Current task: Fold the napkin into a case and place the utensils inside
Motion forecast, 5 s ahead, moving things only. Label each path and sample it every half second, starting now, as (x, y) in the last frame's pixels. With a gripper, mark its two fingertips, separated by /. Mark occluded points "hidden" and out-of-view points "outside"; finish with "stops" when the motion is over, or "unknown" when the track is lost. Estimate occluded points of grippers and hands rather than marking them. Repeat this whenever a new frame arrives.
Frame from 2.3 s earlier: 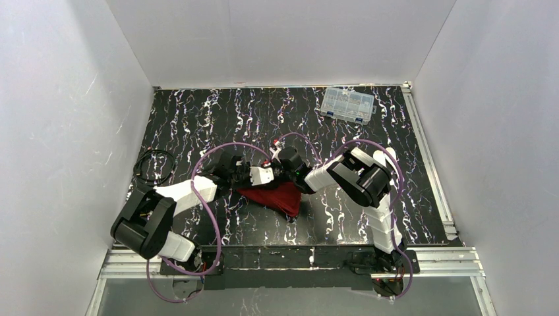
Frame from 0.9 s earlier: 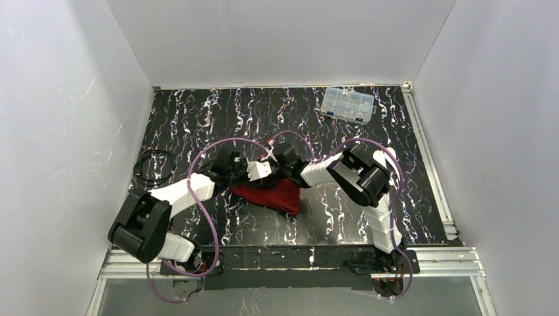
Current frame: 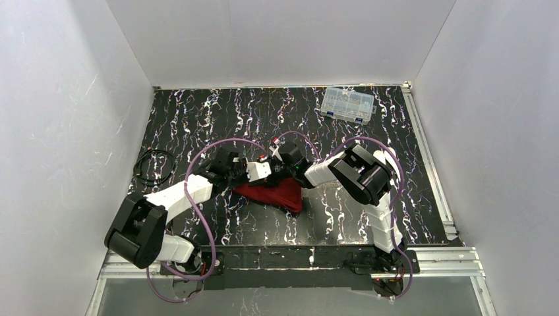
right gripper: (266, 184)/(269, 187) (263, 183)/(266, 186) (261, 181)/(264, 184) (259, 179)/(263, 181) (259, 176)/(262, 179) (258, 176)/(262, 179) (255, 173)/(261, 177) (262, 169)/(271, 174) (291, 179)/(307, 188) (289, 210)/(307, 216) (288, 206)/(298, 208)

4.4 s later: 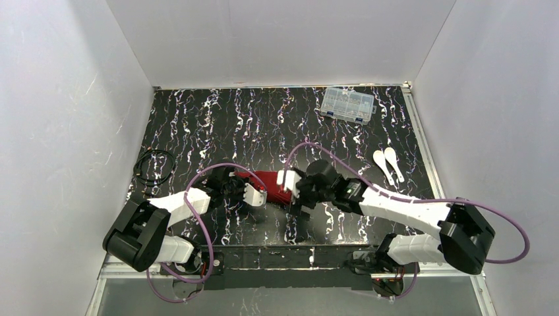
right gripper: (289, 210)/(308, 217) (288, 206)/(299, 209) (286, 193)/(294, 195) (286, 185)/(293, 186) (290, 182)/(295, 182) (291, 182)/(295, 181) (291, 182)/(295, 182) (291, 182)/(295, 182) (291, 182)/(295, 182) (291, 182)/(295, 182) (294, 177)/(300, 177)

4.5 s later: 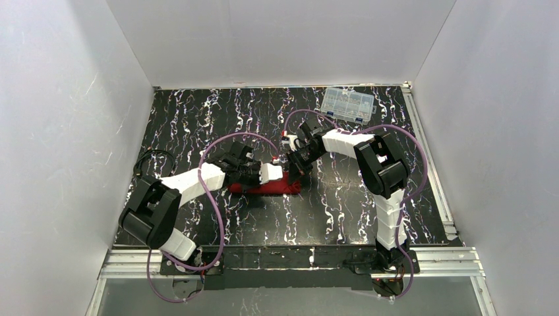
left gripper: (248, 190)/(251, 183) (248, 191)/(251, 184) (249, 192)/(251, 184) (249, 192)/(251, 184) (249, 192)/(251, 184) (249, 192)/(251, 184) (249, 192)/(251, 184) (248, 192)/(250, 184) (248, 192)/(250, 184) (243, 185)/(245, 179) (235, 176)/(240, 173)
right gripper: (291, 182)/(295, 182) (294, 177)/(300, 177) (298, 171)/(306, 172) (296, 168)/(306, 171) (282, 176)/(292, 179) (286, 178)/(294, 181) (278, 176)/(285, 182) (279, 181)/(285, 185) (276, 174)/(282, 178) (273, 174)/(279, 177) (272, 177)/(277, 179)

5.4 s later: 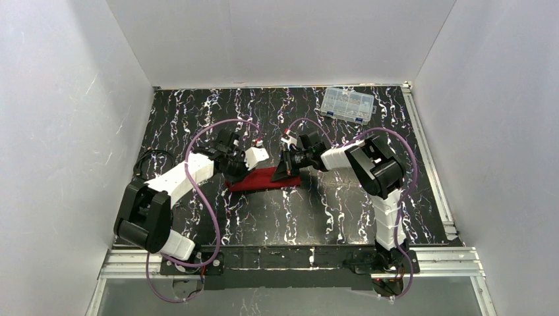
right gripper: (271, 180)/(276, 182) (263, 181)/(269, 183) (254, 182)/(259, 184) (245, 181)/(250, 183) stops

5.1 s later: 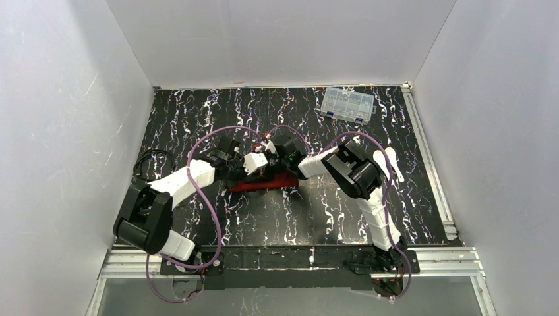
left gripper: (229, 188)/(233, 184) (231, 189)/(235, 186) (236, 187)/(239, 182) (235, 188)/(238, 183) (233, 188)/(237, 184) (227, 186)/(231, 181) (230, 190)/(233, 182) (231, 195)/(236, 187) (219, 160)/(234, 153) (229, 194)/(232, 183) (230, 196)/(234, 187)
right gripper: (244, 181)/(249, 183) (244, 181)/(249, 183) (255, 177)/(260, 179) (254, 174)/(259, 176) (253, 171)/(258, 173) (248, 171)/(254, 174) (244, 176)/(250, 178) (242, 182)/(248, 184) stops

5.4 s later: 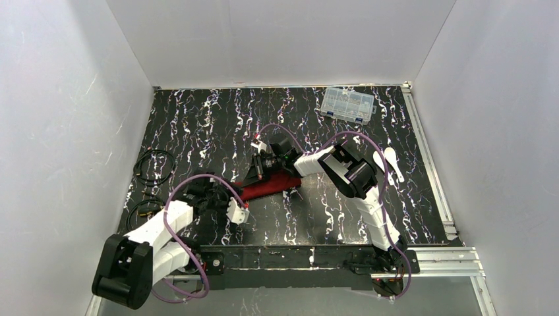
dark red cloth napkin: (266, 186) (266, 186) (269, 183) (274, 193) (278, 195) (281, 191) (281, 190) (280, 190) (279, 187) stops
left gripper: (231, 196)/(236, 189) (231, 196)/(235, 188) (238, 196)/(241, 188) (244, 202)/(248, 198) (251, 203)/(255, 200) (258, 198)/(262, 195) (254, 196)/(258, 194) (250, 195)/(254, 192) (248, 191)/(253, 188) (241, 184)/(247, 183) (231, 174)/(238, 174)
right gripper: (242, 183)/(248, 185) (242, 184)/(248, 186) (248, 181)/(254, 182) (277, 178)/(284, 179) (287, 177)/(295, 177) (279, 177)/(288, 176) (290, 171)/(298, 170) (303, 165)/(310, 164) (299, 157)/(307, 157) (277, 165)/(287, 166) (276, 168)/(286, 168)

